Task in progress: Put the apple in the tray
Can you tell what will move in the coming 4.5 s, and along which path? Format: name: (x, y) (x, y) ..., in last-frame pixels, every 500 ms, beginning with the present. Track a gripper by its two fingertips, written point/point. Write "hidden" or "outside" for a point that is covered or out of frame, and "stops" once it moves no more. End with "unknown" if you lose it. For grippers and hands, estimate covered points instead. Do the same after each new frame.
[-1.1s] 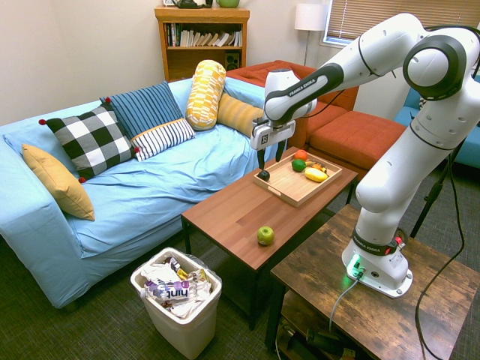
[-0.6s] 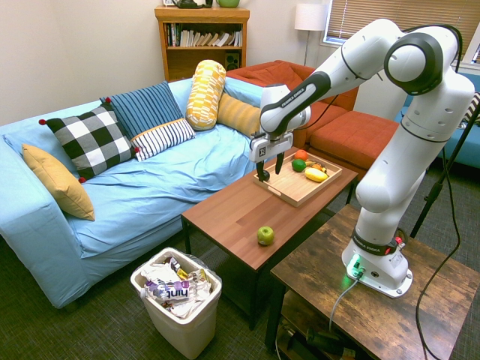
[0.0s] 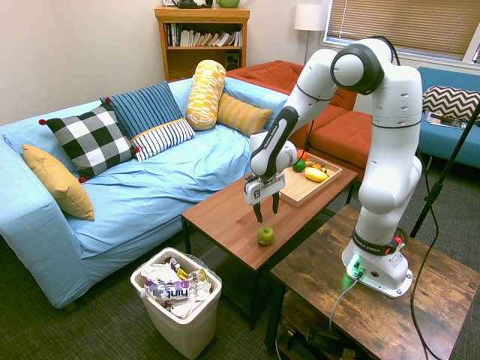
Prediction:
green apple: (265, 236) (265, 236) (265, 236) (265, 234) (267, 219) (274, 184) (281, 173) (287, 168) (288, 174) (287, 176)
robot gripper: (260, 222)/(275, 213) (260, 232)/(274, 222) (260, 242)/(273, 231) (259, 244)/(273, 233) (261, 227)/(274, 218) (268, 191)/(282, 185) (275, 179)/(289, 174) (280, 173)/(295, 168) (282, 179)/(295, 176) (281, 181)/(295, 178)

